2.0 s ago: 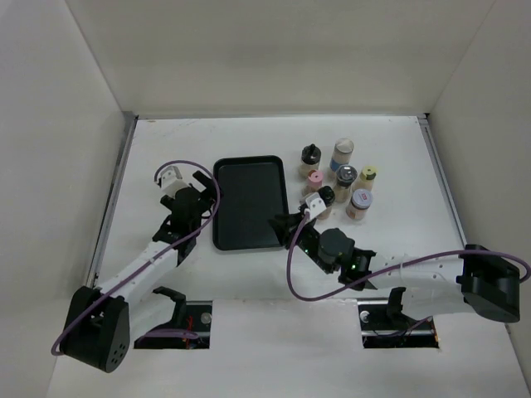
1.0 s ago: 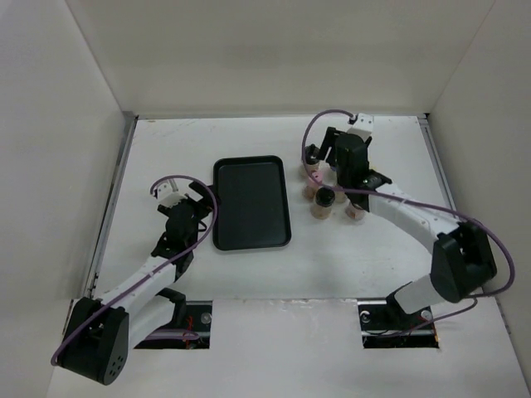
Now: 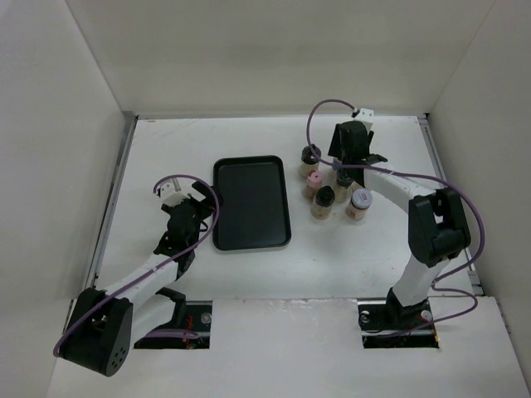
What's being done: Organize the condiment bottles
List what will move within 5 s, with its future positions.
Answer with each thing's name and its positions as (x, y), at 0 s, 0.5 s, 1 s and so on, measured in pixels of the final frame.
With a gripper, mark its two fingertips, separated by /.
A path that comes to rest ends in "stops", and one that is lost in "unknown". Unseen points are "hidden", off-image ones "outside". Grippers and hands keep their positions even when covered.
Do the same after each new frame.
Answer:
tall bottle with blue label: (340, 158) (298, 159) (241, 167) (228, 168) stops
black-capped brown spice jar: (323, 203) (323, 203) (323, 203) (323, 203) (323, 203) (323, 203) (319, 203) (272, 189) (235, 204) (232, 201) (231, 199)
robot's left gripper: (195, 199)/(217, 186) (186, 202)/(206, 187) (177, 208)/(193, 190) (178, 208)/(194, 190) (180, 208)/(197, 191) stops
robot's right gripper: (337, 144)/(355, 148) (301, 108)/(322, 109) (220, 160)/(237, 154) (214, 160)/(236, 152) (294, 131)/(300, 131) (314, 183)/(340, 183) (311, 196)/(331, 195) (268, 183)/(289, 179) (226, 199)/(244, 191) (224, 197)/(247, 187) (299, 170)/(318, 170)

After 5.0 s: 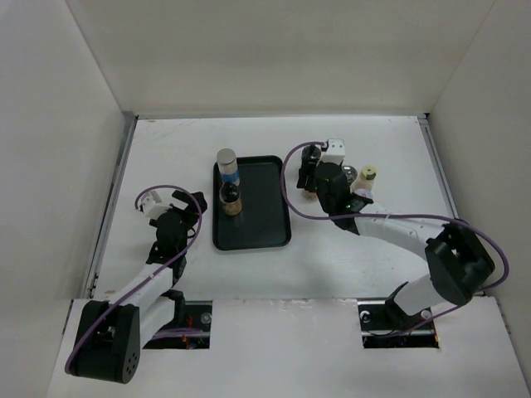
pink-capped spice jar: (313, 185) (313, 185) (281, 195) (251, 212) (241, 221) (231, 228) stops
white bottle with black spout cap: (309, 162) (309, 162) (309, 162) (309, 162) (309, 162) (309, 162) (309, 162) (309, 162) (306, 154) (270, 157) (253, 163)
robot's right gripper: (299, 170)/(318, 170) (304, 175)/(325, 175) (306, 173)/(321, 173) (236, 214)/(250, 207) (220, 221)/(237, 212) (255, 181)/(263, 179) (299, 152)/(322, 154) (301, 149)/(324, 151) (303, 145)/(322, 147) (259, 143)/(278, 141) (242, 155)/(260, 153)

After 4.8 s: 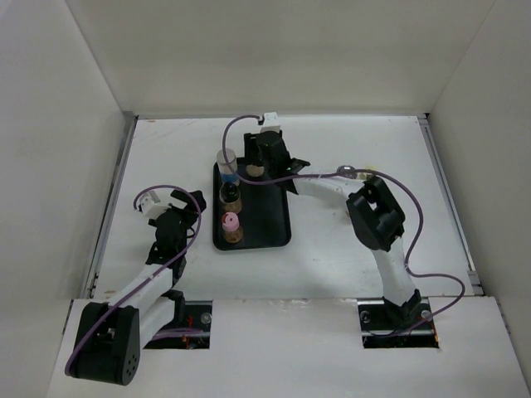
grinder with grey lid: (343, 183) (343, 183) (343, 183) (343, 183) (343, 183) (318, 175) (283, 164) (272, 163) stops
robot's right gripper: (246, 150)/(265, 147) (237, 154)/(260, 151) (299, 131)/(310, 132) (340, 153)/(367, 160) (332, 168)/(358, 173) (327, 171)/(346, 174) (274, 150)/(294, 149) (263, 154)/(281, 152) (256, 150)/(280, 148) (315, 151)/(318, 152) (359, 179)/(384, 190)

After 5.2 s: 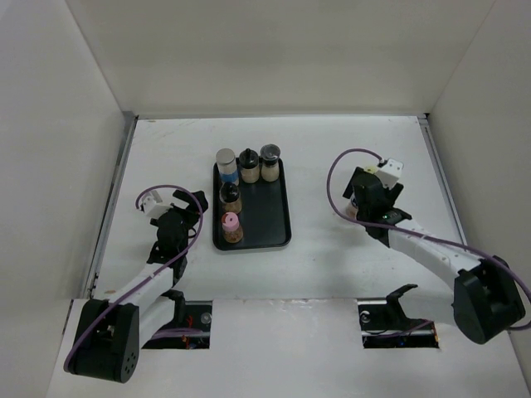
short jar with white lid: (358, 204) (354, 203) hidden (253, 195) stops
yellow-capped bottle: (365, 181) (365, 181) (365, 181) (365, 181) (365, 181) hidden hidden (351, 186) (305, 204) (273, 218) (272, 220)
robot's right gripper: (355, 185)/(380, 195) (351, 193)/(369, 200) (310, 182)/(330, 183) (246, 191)/(264, 186) (240, 183)/(265, 178) (338, 148)/(354, 153) (360, 165)/(384, 173) (362, 167)/(375, 172) (297, 176)/(312, 176) (267, 208)/(281, 204) (263, 208)/(290, 200)

